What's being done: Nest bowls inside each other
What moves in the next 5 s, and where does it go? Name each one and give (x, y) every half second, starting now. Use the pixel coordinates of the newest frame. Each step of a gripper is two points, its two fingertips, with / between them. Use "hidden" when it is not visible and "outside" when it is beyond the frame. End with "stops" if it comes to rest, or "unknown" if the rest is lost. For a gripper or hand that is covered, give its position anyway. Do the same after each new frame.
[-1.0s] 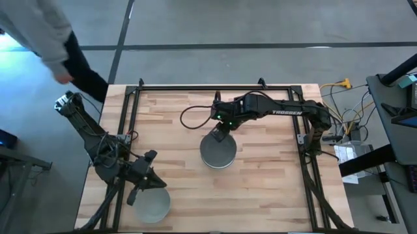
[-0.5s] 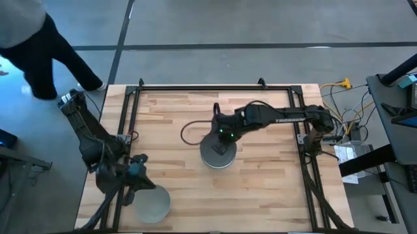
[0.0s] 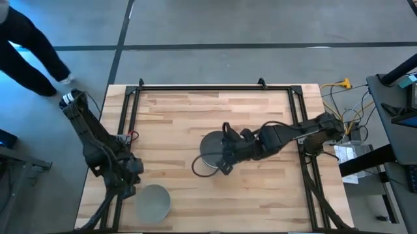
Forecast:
light gray-green bowl: (152, 204) (152, 204) (152, 204) (145, 207) (173, 187) (209, 152) (211, 147) (214, 143) (212, 138) stops
dark gray bowl: (218, 150) (218, 150) (218, 150) (218, 150) (218, 150) (218, 149) (216, 147) (215, 145) (212, 142) stops
robot's left gripper: (140, 183)/(141, 185) (142, 183)/(142, 192) (146, 187)/(147, 195) (148, 195)/(148, 195) (171, 172)/(171, 172) (212, 131)/(212, 131) (215, 132)/(215, 132) (211, 126)/(211, 127) (207, 110)/(210, 117) (216, 112)/(217, 118) (191, 114)/(191, 118)
robot's right gripper: (223, 152)/(224, 151) (224, 158)/(225, 157) (225, 160)/(226, 159) (226, 162)/(227, 161) (229, 167)/(230, 166) (253, 170)/(255, 168) (259, 169)/(260, 168) (258, 166)/(259, 165) (254, 159)/(256, 158) (251, 156)/(252, 154) (231, 152)/(232, 151)

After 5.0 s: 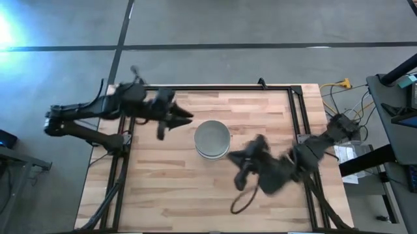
robot's left gripper: (191, 114)/(191, 118) (154, 104)/(152, 108) (120, 95)/(119, 99) (119, 98)/(119, 102) (143, 111)/(142, 114) (162, 126)/(161, 128) (167, 138)/(167, 140) (169, 140)/(169, 142) stops
robot's right gripper: (231, 152)/(232, 151) (218, 106)/(219, 105) (296, 84)/(295, 83) (309, 91)/(308, 90) (293, 104)/(292, 104) (274, 117)/(274, 117) (265, 127)/(266, 126) stops

